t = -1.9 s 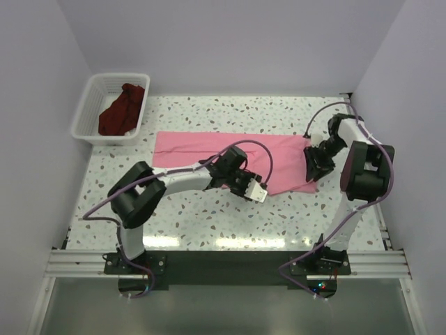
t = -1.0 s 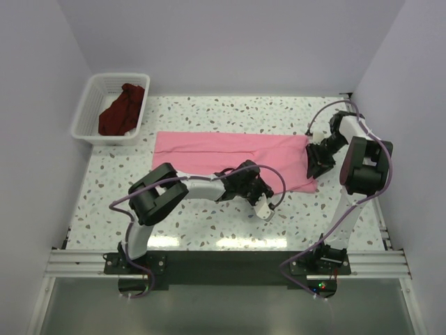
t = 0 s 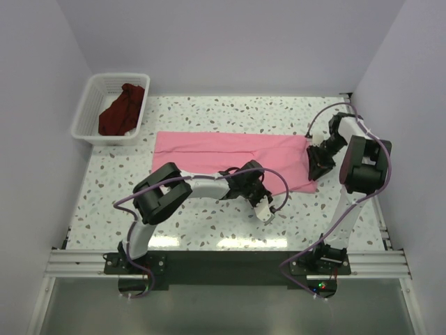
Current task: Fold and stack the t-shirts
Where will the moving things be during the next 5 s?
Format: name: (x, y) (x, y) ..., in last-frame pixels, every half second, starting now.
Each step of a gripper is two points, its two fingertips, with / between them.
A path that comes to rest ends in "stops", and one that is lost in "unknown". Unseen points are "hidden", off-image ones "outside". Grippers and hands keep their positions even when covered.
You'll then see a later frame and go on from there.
robot's left gripper: (270, 194)/(269, 196) (271, 190)/(271, 190) (270, 162)/(270, 162) (266, 153)/(266, 153) (263, 150)/(263, 150) (261, 146)/(261, 148) (252, 154)/(252, 158) (250, 142)/(250, 149) (254, 144)/(255, 149) (253, 150)/(256, 153) (205, 140)/(209, 144)
robot's right gripper: (309, 179)/(313, 180) (310, 173)/(310, 173) (308, 155)/(308, 155) (302, 146)/(302, 146) (298, 139)/(298, 139) (293, 137)/(293, 137) (296, 144)/(296, 144) (294, 152)/(303, 151) (297, 141)/(303, 140) (294, 156)/(298, 156) (290, 179)/(296, 177)

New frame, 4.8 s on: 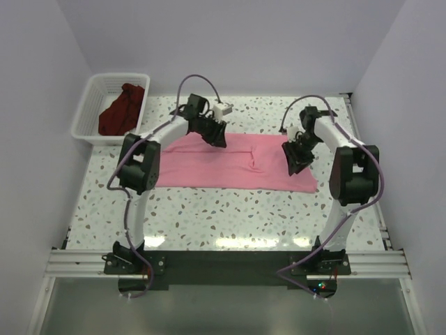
pink t-shirt: (236, 161) (231, 151) (228, 146) (239, 163) (247, 177) (245, 174) (241, 168) (240, 161) stops
robot's left gripper: (223, 143)/(227, 146) (186, 158)/(189, 162) (189, 171)/(191, 175) (226, 199)/(226, 203) (260, 183)/(261, 188) (215, 148)/(218, 151) (199, 146)/(202, 148) (195, 144)/(199, 146) (188, 142)/(193, 152) (204, 206)/(199, 219) (209, 216)/(204, 226)
robot's right gripper: (290, 175)/(296, 173) (293, 160)/(298, 158) (280, 131)/(293, 123) (295, 116)/(312, 108) (298, 143)/(303, 141) (272, 148)/(275, 146) (257, 134)/(259, 132) (251, 123)/(253, 121) (251, 121)/(262, 107) (272, 207)/(275, 187) (276, 226)/(274, 212)

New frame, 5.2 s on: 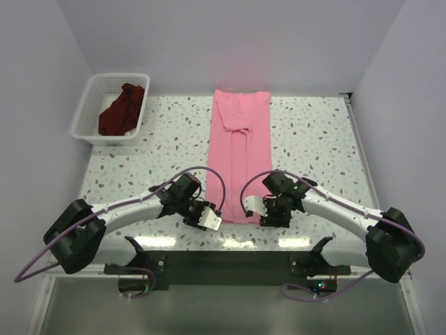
pink t-shirt: (240, 159) (240, 159) (240, 159) (240, 159) (240, 160) (240, 164) (240, 152) (240, 146) (239, 141) stops
robot's left gripper: (210, 215)/(205, 225) (210, 214)/(206, 224) (209, 213)/(206, 223) (207, 216)/(203, 226) (210, 219)/(209, 220) (211, 228)/(211, 228) (212, 193)/(212, 193) (214, 159)/(214, 159) (213, 143)/(213, 143) (212, 144)/(212, 144) (213, 139)/(213, 139)
robot's right gripper: (275, 227)/(274, 215) (275, 227)/(273, 214) (272, 227)/(270, 216) (270, 223)/(269, 220) (269, 221)/(269, 220) (273, 223)/(273, 222) (271, 191)/(271, 191) (267, 164)/(267, 164) (263, 147)/(263, 146) (264, 145)/(264, 145) (264, 143)/(264, 143)

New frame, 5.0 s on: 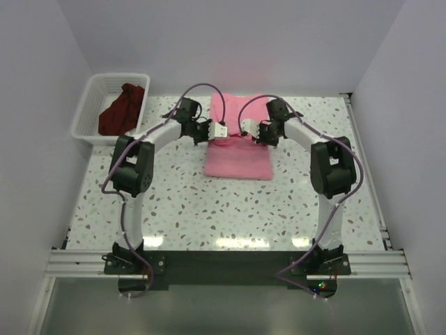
robot's left gripper: (213, 139)/(213, 139) (203, 122)/(205, 132) (211, 135)/(221, 147) (235, 172)/(242, 171) (221, 176)/(228, 170) (217, 176)/(224, 173) (205, 131)/(210, 155) (212, 167)/(208, 183) (212, 172)/(209, 180) (212, 173)/(212, 173) (212, 155)/(212, 155)
robot's right gripper: (264, 143)/(264, 143) (267, 137)/(272, 120) (252, 153)/(265, 144) (237, 158)/(246, 165) (245, 165)/(252, 176) (252, 167)/(259, 176) (270, 162)/(280, 144) (268, 185)/(269, 171) (269, 184)/(269, 176) (269, 177)/(269, 177) (273, 159)/(273, 159)

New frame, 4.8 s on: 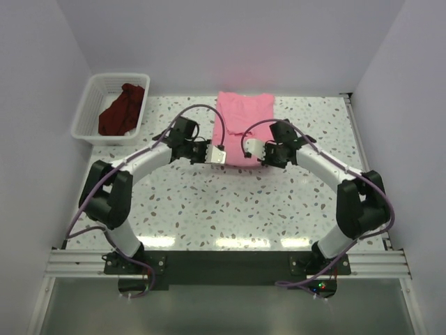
pink t-shirt: (243, 131) (245, 151) (247, 167) (243, 164) (239, 190) (238, 192) (238, 193) (236, 205) (235, 213) stops
robot's left gripper: (213, 158)/(213, 158) (211, 177)/(211, 177) (216, 151)/(216, 151) (216, 150)/(216, 150) (209, 176)/(209, 177) (222, 166)/(222, 175) (237, 177)/(236, 185) (236, 192)/(236, 193) (236, 207)/(236, 207) (237, 202)/(237, 202) (239, 192)/(239, 192)
robot's right gripper: (272, 162)/(272, 162) (279, 176)/(279, 176) (282, 169)/(282, 169) (272, 162)/(272, 162) (271, 186)/(273, 181) (252, 164)/(254, 163) (235, 174)/(237, 174) (234, 188)/(235, 188) (236, 184)/(237, 183) (238, 193)/(239, 193) (239, 195)/(240, 195)

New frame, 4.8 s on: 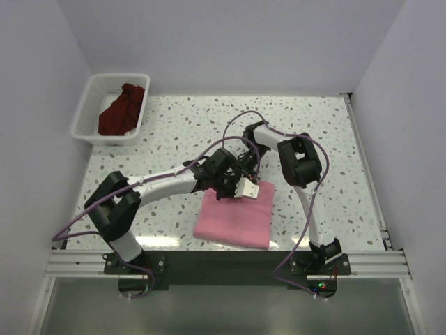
pink t-shirt: (235, 215) (236, 209) (237, 207) (242, 198) (245, 189) (245, 189) (245, 189) (245, 189) (249, 187) (250, 184) (248, 183)
robot's left gripper: (238, 196)/(238, 196) (240, 183)/(240, 183) (241, 171)/(241, 172) (227, 163)/(227, 175) (218, 161)/(219, 169) (226, 147)/(228, 157) (227, 157)/(227, 161) (227, 161)/(227, 163) (227, 162)/(227, 163) (226, 161)/(226, 162) (221, 157)/(221, 158)
robot's right gripper: (238, 195)/(239, 195) (239, 195)/(240, 195) (239, 196)/(240, 196) (245, 183)/(249, 179) (261, 161)/(266, 152) (270, 161)/(275, 152) (268, 169)/(272, 160) (271, 175)/(274, 170) (277, 170)/(277, 170) (287, 169)/(287, 169) (278, 164)/(278, 164)

